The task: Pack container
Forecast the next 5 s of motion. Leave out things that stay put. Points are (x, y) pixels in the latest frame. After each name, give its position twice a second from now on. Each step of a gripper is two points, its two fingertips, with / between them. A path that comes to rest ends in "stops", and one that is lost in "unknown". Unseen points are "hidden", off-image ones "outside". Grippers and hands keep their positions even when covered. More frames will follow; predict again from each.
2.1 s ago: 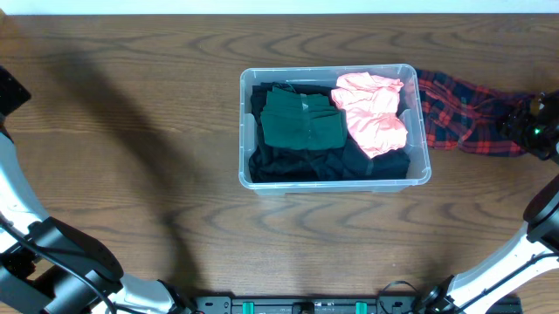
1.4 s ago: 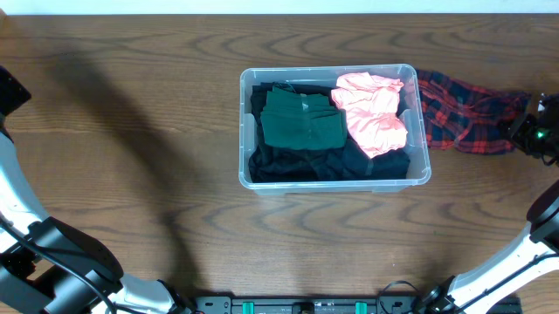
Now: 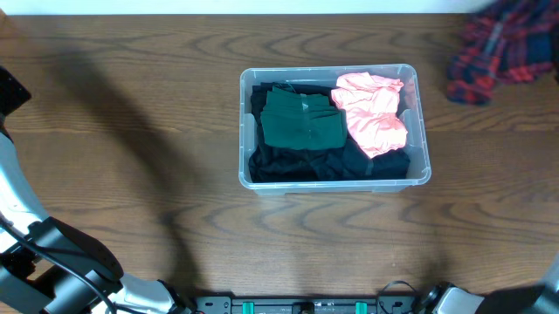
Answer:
red and navy plaid garment: (507, 45) (403, 50) (318, 66) (294, 70) (279, 77) (278, 87) (289, 101) (297, 110) (305, 117) (310, 122) (314, 127)
robot's right gripper: (553, 21)/(556, 21) (449, 25)/(451, 24) (346, 40)/(348, 39) (317, 37)/(319, 38) (300, 50)/(302, 50) (300, 63)/(302, 64) (313, 83)/(316, 83) (334, 96)/(337, 96) (350, 104)/(352, 103) (361, 107)/(363, 107) (371, 119)/(373, 118)

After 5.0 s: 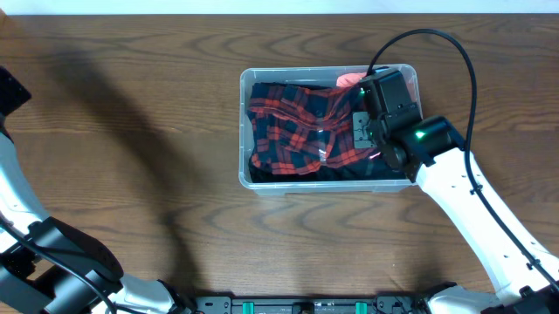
red and navy plaid garment: (314, 127) (325, 129) (328, 130) stops
robot's right gripper: (371, 119)/(373, 118) (385, 115)/(388, 115) (362, 119)/(409, 116) (335, 99)/(366, 90) (292, 116)/(292, 116) (290, 115)/(290, 115) (387, 81)/(387, 81) (377, 113)/(377, 113) (386, 94)/(386, 94) (410, 110)/(411, 110) (433, 189)/(498, 161)

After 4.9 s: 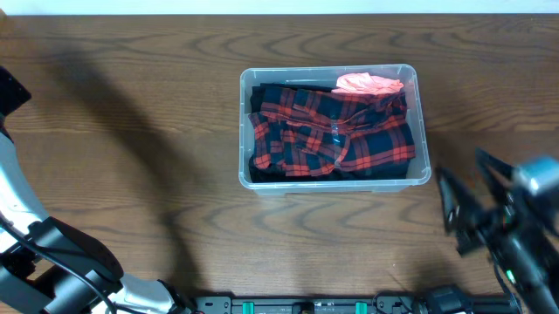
robot's right gripper: (438, 171)/(480, 154) (427, 206)/(489, 177) (416, 217)/(473, 182) (412, 208)/(470, 180) (390, 185)/(441, 163) (380, 178)/(429, 157) (378, 179)/(426, 158) (377, 180)/(426, 160) (393, 174)/(444, 161) (402, 176)/(451, 170) (405, 177)/(454, 170)

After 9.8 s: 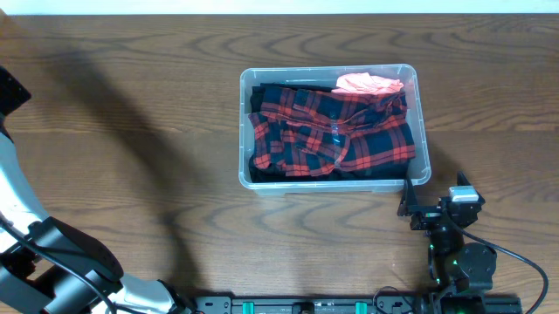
robot's left gripper: outside/(5, 86) outside/(10, 87) (36, 153)/(79, 127) (121, 202)/(162, 186) (141, 242)/(180, 227) (141, 215)/(179, 202) (150, 220)/(188, 208) (160, 203)/(200, 198) (160, 182)/(203, 181) (162, 176)/(207, 178) (162, 176)/(207, 179)

